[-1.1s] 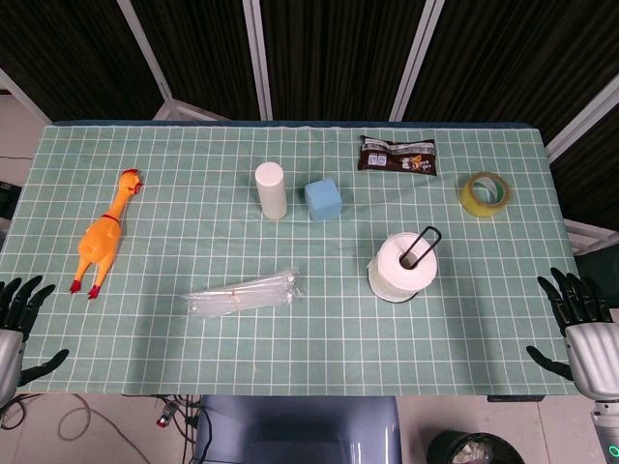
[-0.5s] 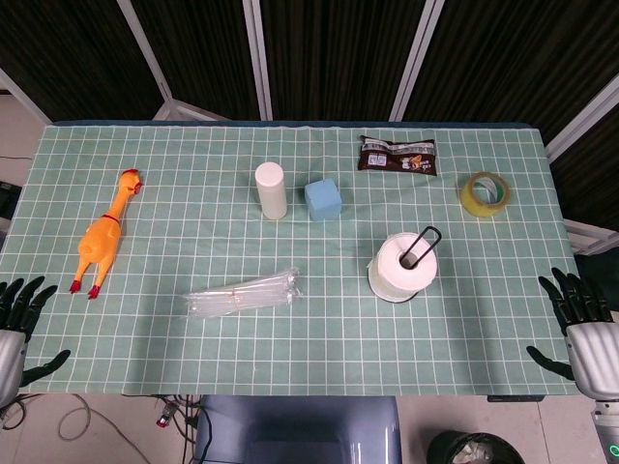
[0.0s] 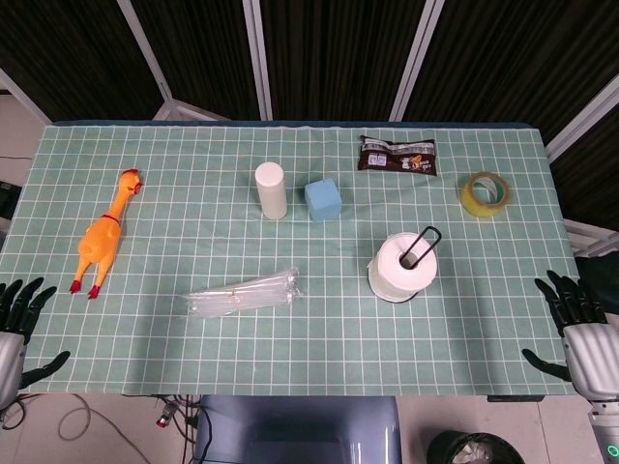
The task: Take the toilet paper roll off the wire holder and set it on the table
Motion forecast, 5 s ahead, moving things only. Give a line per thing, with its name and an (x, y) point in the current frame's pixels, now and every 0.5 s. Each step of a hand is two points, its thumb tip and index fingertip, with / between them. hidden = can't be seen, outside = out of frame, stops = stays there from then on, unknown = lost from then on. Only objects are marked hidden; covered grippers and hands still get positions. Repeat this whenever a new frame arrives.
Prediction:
white toilet paper roll: (402, 267) (402, 267) (402, 267) (402, 266) (402, 265) (402, 261) (402, 257) (404, 255) (417, 242) (443, 211) (468, 186)
black wire holder: (404, 264) (404, 264) (404, 264) (404, 264) (404, 263) (402, 259) (401, 255) (402, 255) (405, 253) (411, 247) (412, 246)
right robot hand: (523, 351)/(536, 280) (489, 354)/(510, 281) (442, 340)/(469, 275) (410, 329)/(440, 272) (398, 304)/(433, 254) (393, 290)/(429, 244) (389, 283)/(427, 241) (392, 281)/(429, 239) (406, 268)/(444, 224) (434, 242)/(475, 190) (458, 224)/(504, 161)

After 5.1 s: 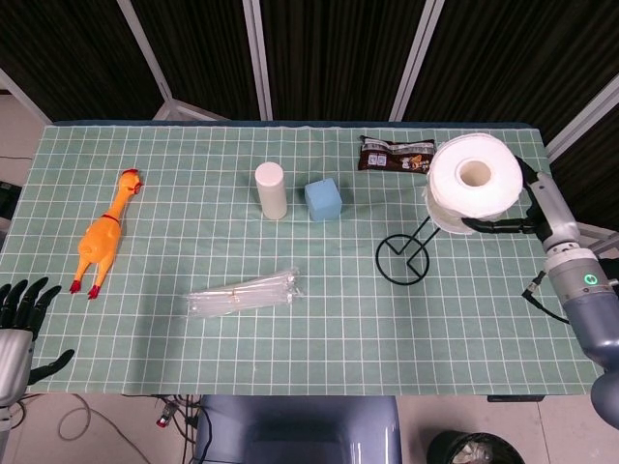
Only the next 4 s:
white toilet paper roll: (473, 182) (518, 201) (502, 257) (455, 297) (412, 299) (403, 298) (408, 302) stops
right robot hand: (463, 220)/(510, 156) (506, 239)/(558, 183) (493, 290)/(537, 235) (450, 328)/(483, 276) (407, 328)/(435, 277) (399, 328)/(422, 272) (440, 326)/(463, 261) (498, 328)/(521, 257) (521, 342)/(534, 272)

